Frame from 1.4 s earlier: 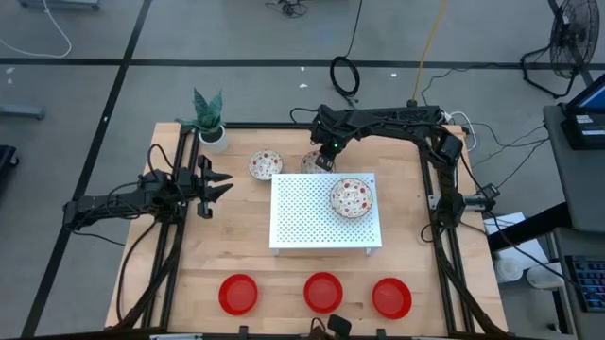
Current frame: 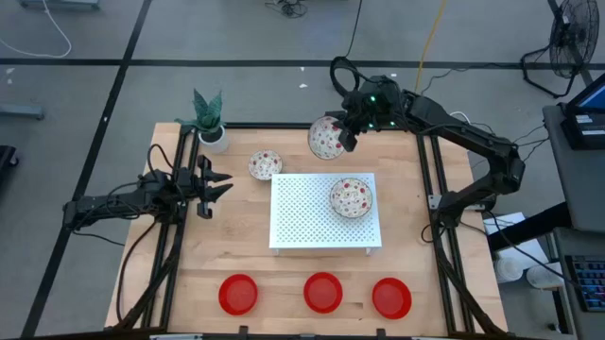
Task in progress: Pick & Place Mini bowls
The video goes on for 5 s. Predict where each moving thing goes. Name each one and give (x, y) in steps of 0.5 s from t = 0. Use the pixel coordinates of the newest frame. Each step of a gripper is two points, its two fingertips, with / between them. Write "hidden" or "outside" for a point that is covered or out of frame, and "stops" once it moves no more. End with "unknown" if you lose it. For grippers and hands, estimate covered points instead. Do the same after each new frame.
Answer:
floral patterned mini bowl: (327, 138) (333, 155) (340, 173) (346, 190) (351, 190) (352, 190) (353, 190) (353, 194) (353, 195) stops
robot's right gripper: (334, 123)/(334, 123) (335, 143)/(335, 143) (341, 163)/(342, 162) (351, 178)/(351, 178) (357, 178)/(357, 177) (358, 176)/(358, 176) (360, 175)/(360, 175) (360, 181)/(360, 180) (360, 181)/(360, 181) (359, 188)/(360, 187) (360, 186)/(360, 186)

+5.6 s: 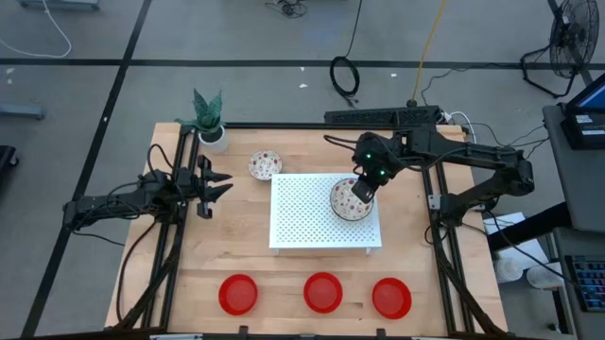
robot's right gripper: (358, 187)/(360, 185) (356, 188)/(361, 183) (355, 186)/(360, 180) (355, 182)/(360, 176) (352, 176)/(357, 170) (343, 189)/(343, 189) (356, 190)/(356, 190) (356, 171)/(356, 171) (356, 169)/(356, 169) (358, 162)/(358, 162) (376, 165)/(376, 165)

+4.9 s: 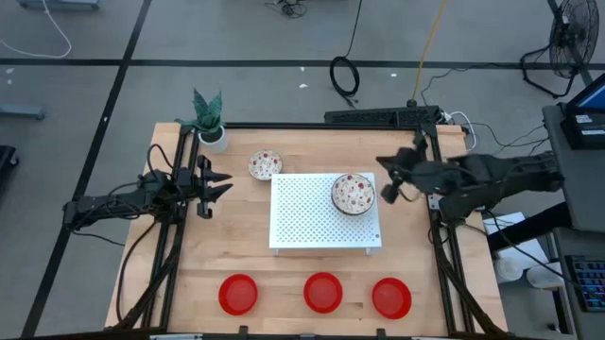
green mini bowl with floral interior: (266, 165) (266, 165) (266, 165) (266, 165) (266, 165) (266, 165) (266, 165) (266, 165) (261, 154) (265, 143) (284, 140)
robot's left gripper: (232, 177)/(233, 184) (232, 177)/(233, 184) (231, 175)/(231, 183) (230, 161)/(232, 166) (243, 162)/(253, 168) (243, 163)/(255, 168) (246, 163)/(257, 167) (249, 164)/(256, 167) (249, 150)/(250, 151) (249, 122)/(249, 122) (269, 130)/(270, 131)
robot's right gripper: (377, 158)/(377, 158) (373, 177)/(373, 177) (387, 167)/(387, 167) (389, 161)/(389, 161) (389, 153)/(389, 153) (389, 152)/(389, 152) (389, 152)/(389, 152) (388, 153)/(388, 153) (387, 153)/(387, 153) (388, 153)/(388, 153) (379, 157)/(380, 156)

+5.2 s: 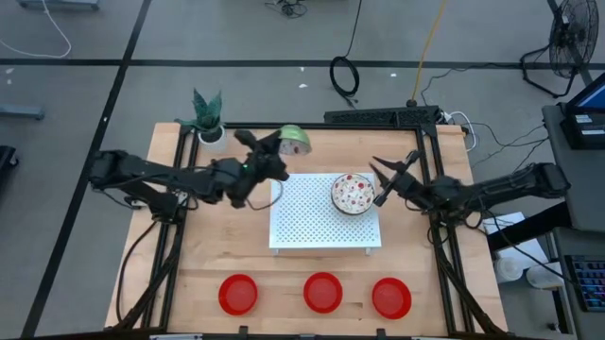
green mini bowl with floral interior: (293, 141) (320, 147) (334, 156) (341, 156) (340, 156) (336, 164) (333, 159) (330, 155) (339, 173) (340, 182) (344, 184)
robot's left gripper: (283, 131)/(283, 131) (315, 137)/(315, 137) (332, 147)/(332, 147) (334, 149)/(334, 149) (336, 159)/(337, 162) (336, 179)/(339, 190) (299, 169)/(301, 182) (273, 163)/(275, 176) (270, 159)/(273, 172) (270, 160)/(273, 172) (270, 165)/(273, 177)
robot's right gripper: (369, 161)/(372, 157) (360, 172)/(370, 158) (350, 182)/(359, 167) (350, 168)/(359, 156) (356, 153)/(356, 152) (355, 153)/(355, 153) (351, 136)/(351, 136) (342, 135)/(342, 135) (347, 161)/(347, 161) (345, 166)/(345, 166) (351, 166)/(351, 166)

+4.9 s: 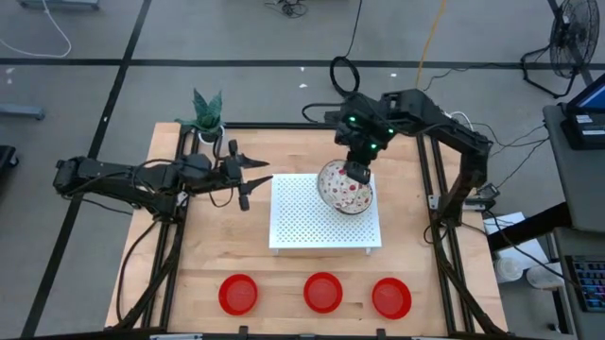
green mini bowl with floral interior: (340, 183) (359, 188) (363, 195) (357, 193) (352, 192) stops
robot's right gripper: (347, 168)/(347, 168) (370, 168)/(370, 168) (372, 184)/(372, 184) (367, 180)/(367, 180) (363, 179)/(364, 177) (361, 172)/(363, 168) (383, 150)/(384, 147) (360, 175)/(360, 175) (362, 177)/(362, 177) (362, 181)/(362, 181) (355, 192)/(355, 192)

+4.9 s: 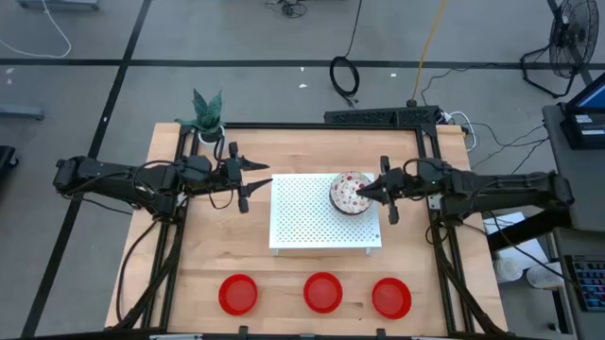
robot's left gripper: (271, 166)/(273, 178) (271, 166)/(273, 178) (279, 171)/(281, 183) (331, 177)/(331, 189) (347, 190)/(346, 202) (338, 188)/(336, 200) (292, 197)/(288, 210) (261, 195)/(261, 208) (261, 203)/(260, 215) (261, 210)/(259, 222) (261, 210)/(259, 223)
robot's right gripper: (357, 191)/(357, 191) (356, 190)/(356, 190) (356, 188)/(356, 188) (367, 182)/(367, 182) (367, 184)/(367, 184) (367, 184)/(367, 184) (370, 199)/(370, 199) (372, 258)/(368, 250) (397, 288)/(400, 278) (396, 296)/(401, 289) (396, 295)/(399, 291)

